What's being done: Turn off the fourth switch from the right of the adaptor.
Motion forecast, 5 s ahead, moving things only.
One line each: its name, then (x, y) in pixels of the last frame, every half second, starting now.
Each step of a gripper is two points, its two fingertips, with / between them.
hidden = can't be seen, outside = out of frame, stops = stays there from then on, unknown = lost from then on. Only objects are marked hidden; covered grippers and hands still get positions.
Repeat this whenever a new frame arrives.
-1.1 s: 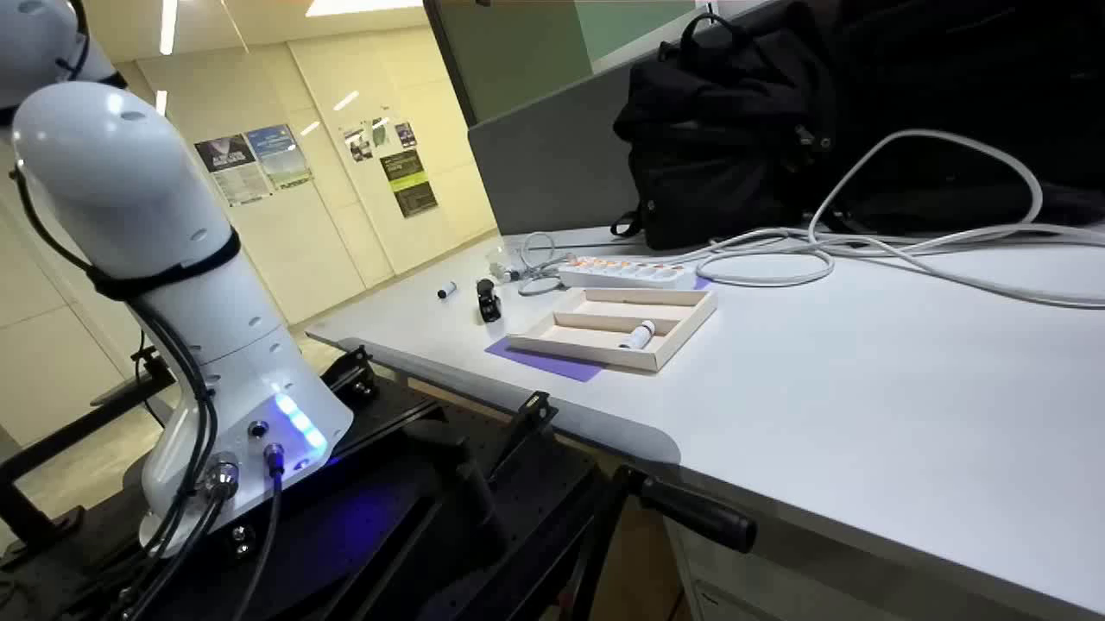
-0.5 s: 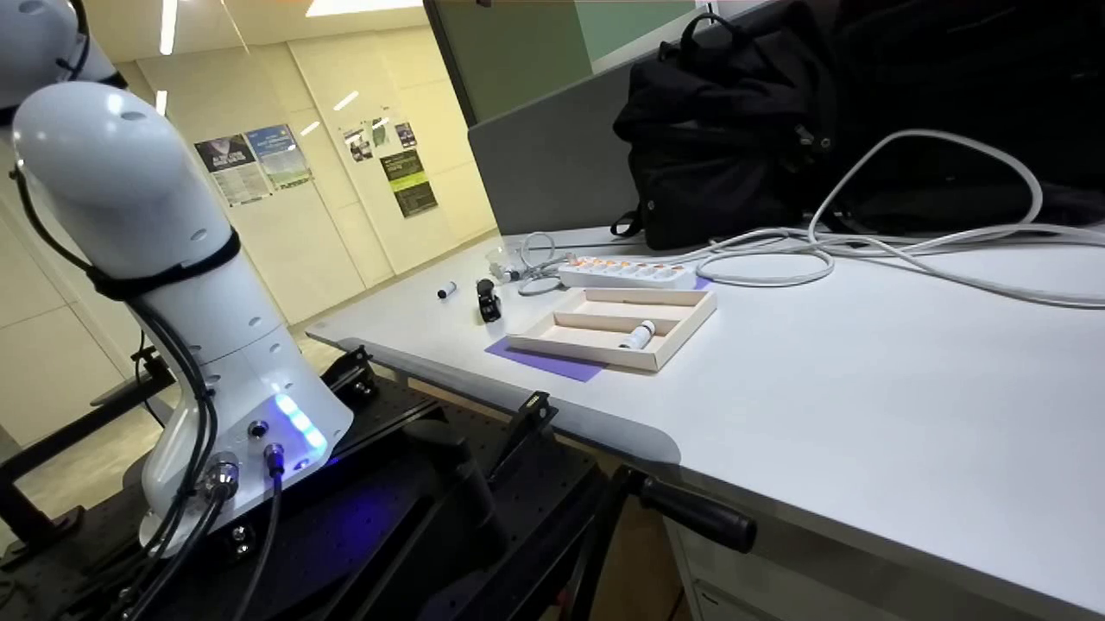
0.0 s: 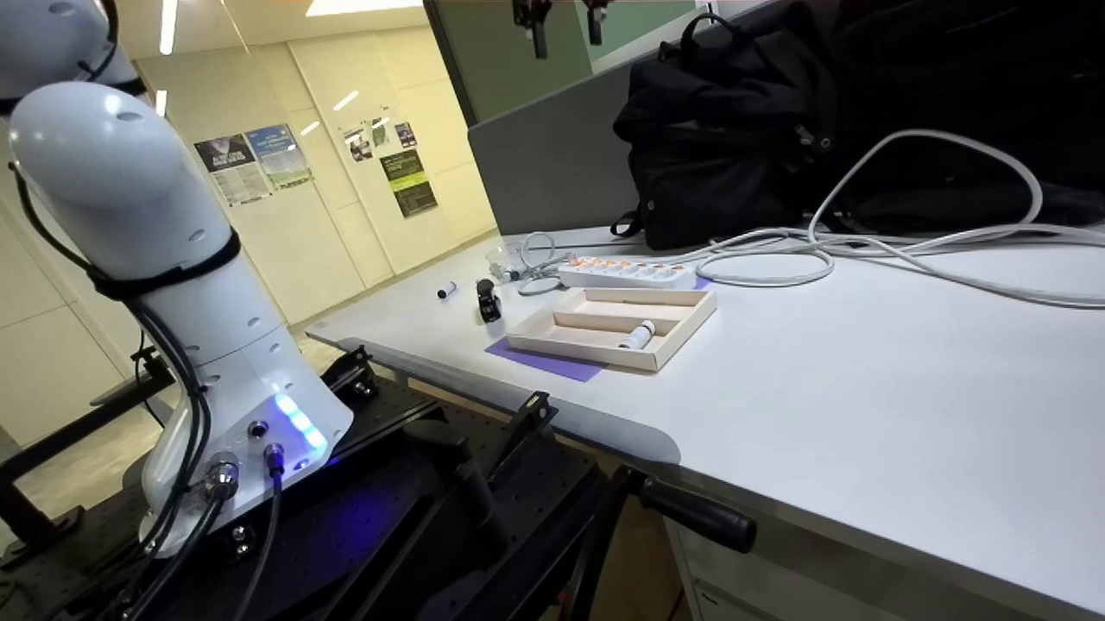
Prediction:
gripper: (597, 46)/(546, 59) (626, 173)/(606, 176) (624, 206)/(623, 206) (631, 206)/(631, 206) (635, 238)/(635, 238) (631, 255)/(631, 255) (629, 260)/(629, 260) (629, 260)/(629, 260) (622, 257)/(621, 257) (616, 253)/(616, 253) (631, 230)/(630, 230)

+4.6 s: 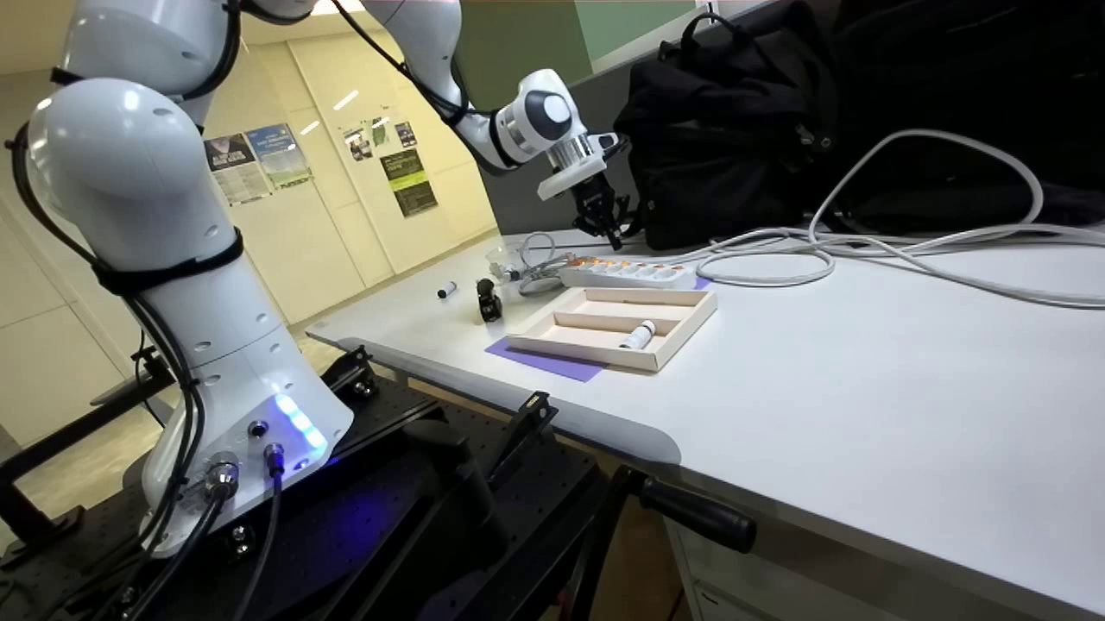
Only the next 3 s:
gripper: (619, 247)/(618, 247) (632, 232)/(631, 232) (624, 254)/(624, 254) (621, 261)/(620, 261) (621, 261)/(620, 261) (620, 262)/(620, 262) (618, 204)/(615, 205)

